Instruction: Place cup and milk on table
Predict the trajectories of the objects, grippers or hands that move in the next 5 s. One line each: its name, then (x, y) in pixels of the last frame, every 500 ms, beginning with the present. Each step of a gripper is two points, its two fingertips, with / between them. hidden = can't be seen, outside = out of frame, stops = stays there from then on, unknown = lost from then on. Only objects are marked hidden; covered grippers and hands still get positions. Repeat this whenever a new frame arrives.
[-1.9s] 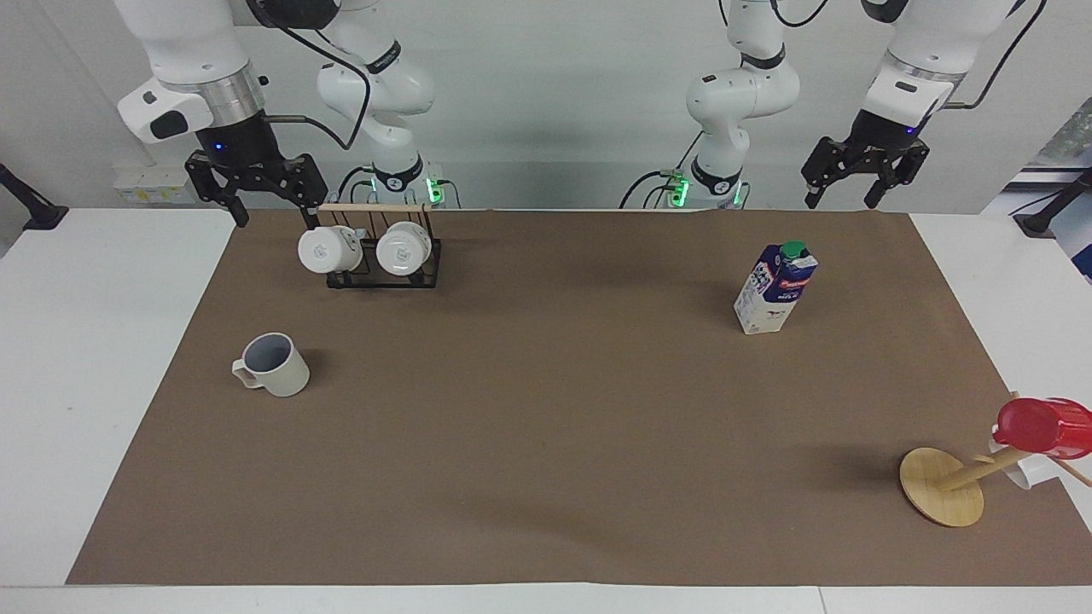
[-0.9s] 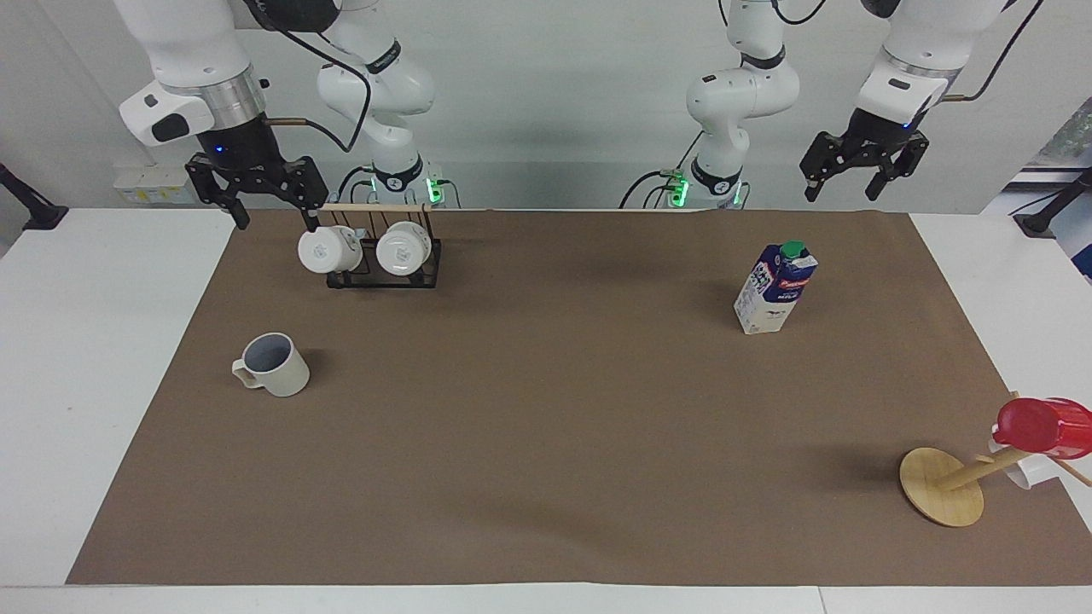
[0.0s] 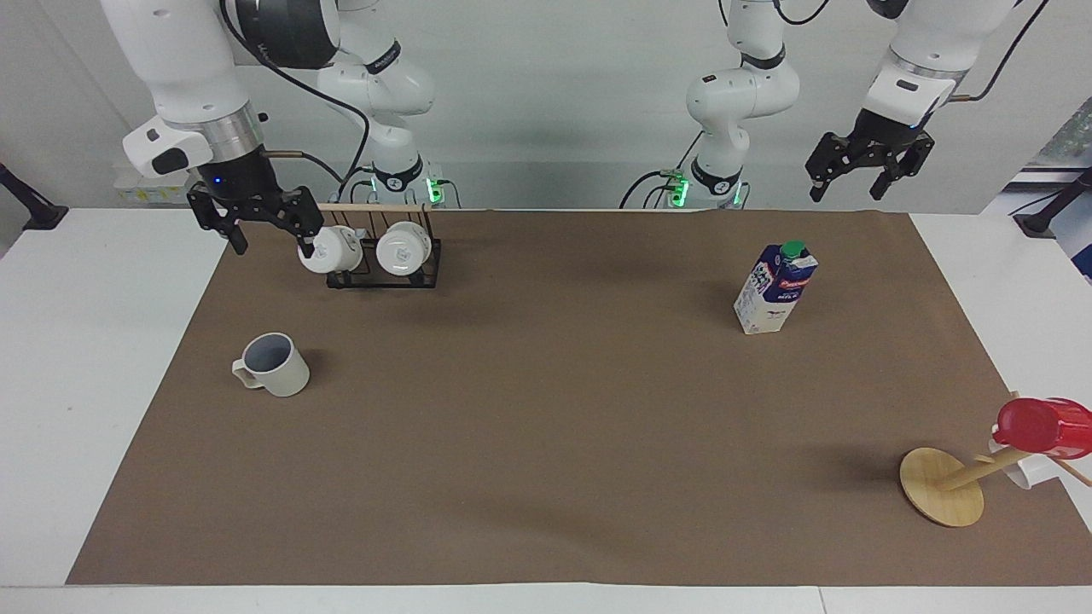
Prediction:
white mug with dark interior: (273, 365) (273, 365) (273, 365) (273, 365) (276, 372) (312, 386) (395, 376) (470, 364) (519, 365) (536, 363) (539, 362)
robot's right gripper: (245, 249)/(307, 253) (231, 307)/(287, 310) (259, 366)/(309, 368) (274, 375)/(317, 377) (291, 377)/(303, 378) (326, 384)/(329, 384) (416, 377)/(418, 378) (494, 366)/(497, 367) (541, 369)/(543, 370) (558, 368)/(560, 369) (546, 367)/(560, 373)

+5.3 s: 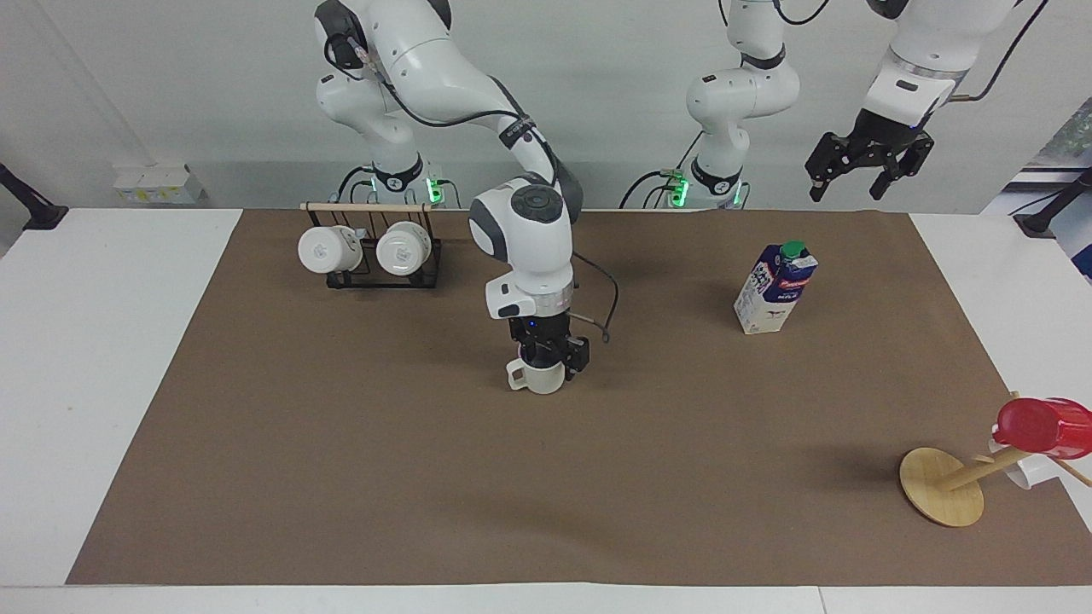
robot's left gripper: (818, 198)/(874, 196) (818, 198)/(874, 196) (818, 198)/(874, 196) (817, 197)/(873, 195) (817, 197)/(873, 195) (822, 196)/(877, 193) (805, 206)/(858, 202) (782, 229)/(830, 224) (763, 241)/(813, 241) (765, 255)/(815, 258) (772, 264)/(810, 266)
robot's right gripper: (534, 361)/(567, 377) (472, 345)/(516, 366) (358, 321)/(408, 339) (258, 256)/(314, 268) (247, 220)/(307, 232) stops

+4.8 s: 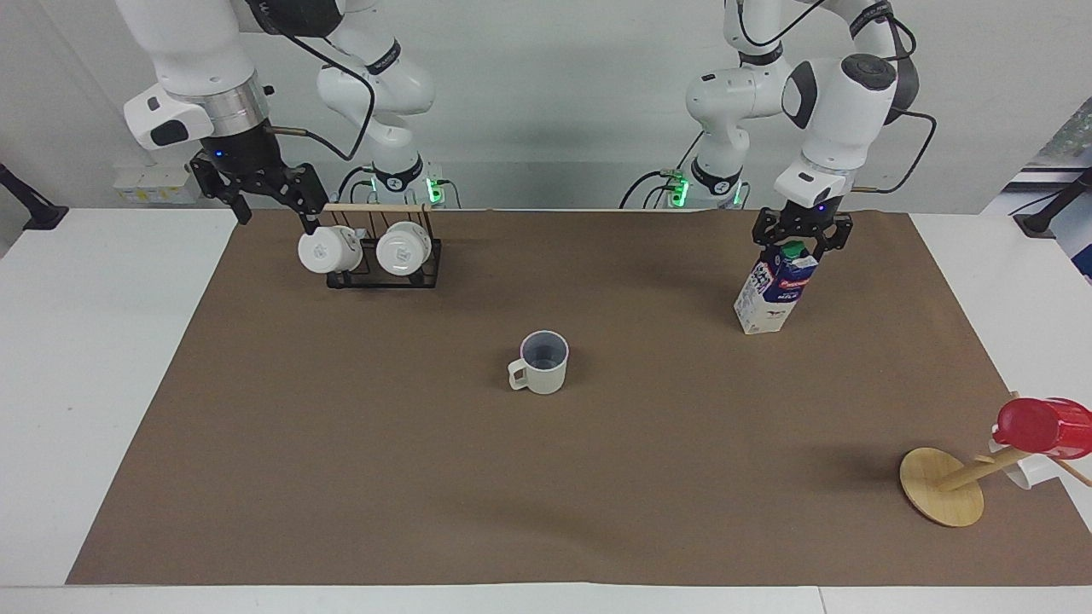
blue and white milk carton: (775, 288) (776, 288) (734, 294) (691, 308) (650, 328) (629, 333) (625, 337) stops
robot's left gripper: (765, 261)/(813, 264) (779, 267)/(802, 269) (753, 270)/(775, 270) (691, 284)/(713, 283) (645, 311)/(667, 310) (628, 314)/(650, 313) (622, 322)/(644, 320) (613, 310)/(664, 306) (705, 239)/(763, 236) (779, 208)/(840, 206) (778, 207)/(839, 204)

